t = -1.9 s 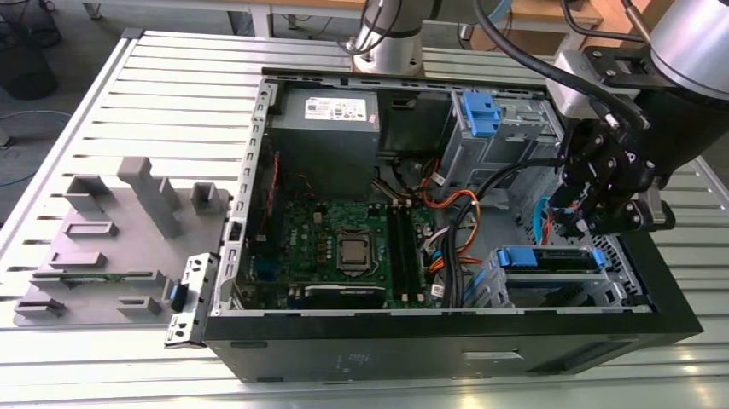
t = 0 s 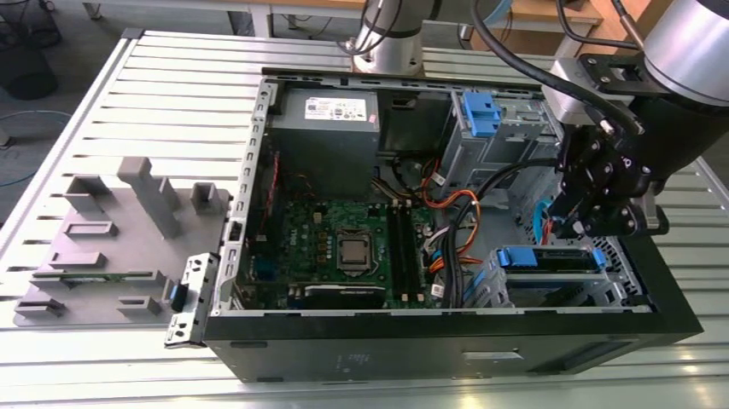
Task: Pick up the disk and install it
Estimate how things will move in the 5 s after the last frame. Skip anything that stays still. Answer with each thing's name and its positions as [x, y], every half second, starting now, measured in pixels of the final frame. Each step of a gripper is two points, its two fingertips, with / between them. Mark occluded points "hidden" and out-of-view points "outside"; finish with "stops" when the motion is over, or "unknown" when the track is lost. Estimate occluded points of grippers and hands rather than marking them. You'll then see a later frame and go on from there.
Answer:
gripper: [560, 211]/[570, 235] [563, 219]/[566, 227] [564, 220]/[566, 226] [564, 220]/[566, 226] [564, 222]/[566, 227] [565, 225]/[567, 230] [565, 227]/[567, 232] [565, 228]/[567, 233] [567, 234]/[569, 240] [567, 240]/[569, 245] [567, 241]/[569, 247]

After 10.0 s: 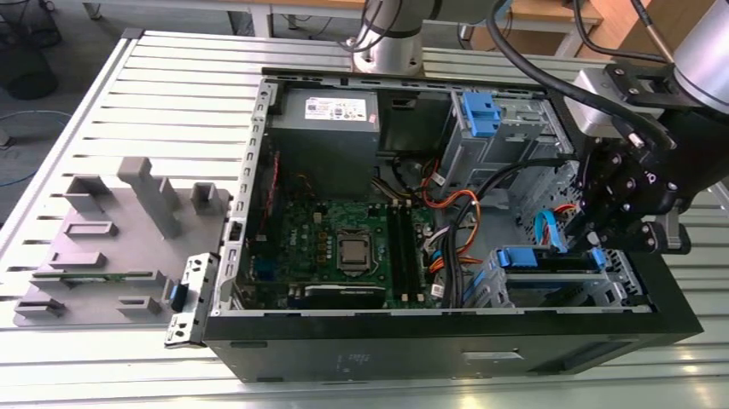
gripper: [579, 232]/[585, 244] [581, 232]/[586, 244] [581, 232]/[586, 244] [581, 231]/[586, 243] [578, 226]/[583, 238] [576, 221]/[581, 232] [574, 218]/[579, 229] [572, 213]/[576, 224] [571, 209]/[575, 220] [575, 207]/[579, 218] [577, 207]/[581, 218]

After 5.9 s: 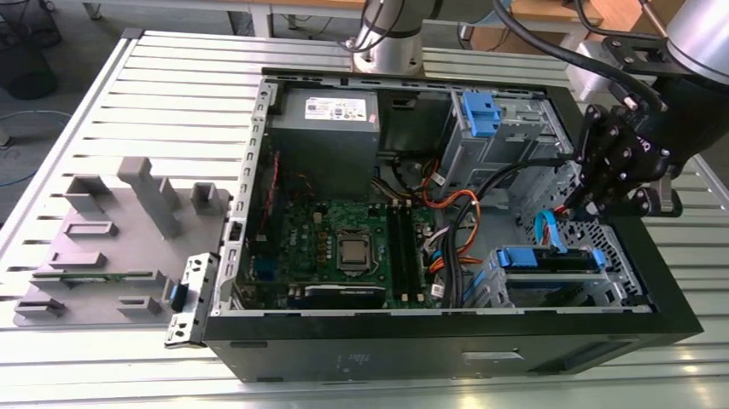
gripper: [578, 205]/[582, 216] [577, 204]/[582, 214] [577, 203]/[582, 215] [577, 201]/[584, 217] [583, 201]/[591, 218] [589, 202]/[596, 219] [592, 205]/[600, 221] [592, 205]/[599, 222] [593, 208]/[598, 219] stops

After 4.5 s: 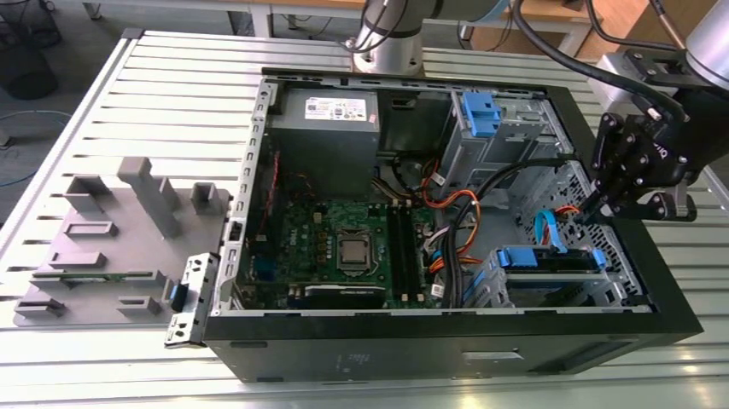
gripper: [594, 211]/[596, 216] [593, 211]/[596, 216] [584, 212]/[586, 217] [585, 217]/[587, 222] [587, 225]/[590, 230] [590, 232]/[592, 237] [592, 238]/[595, 244] [593, 242]/[595, 247] stops

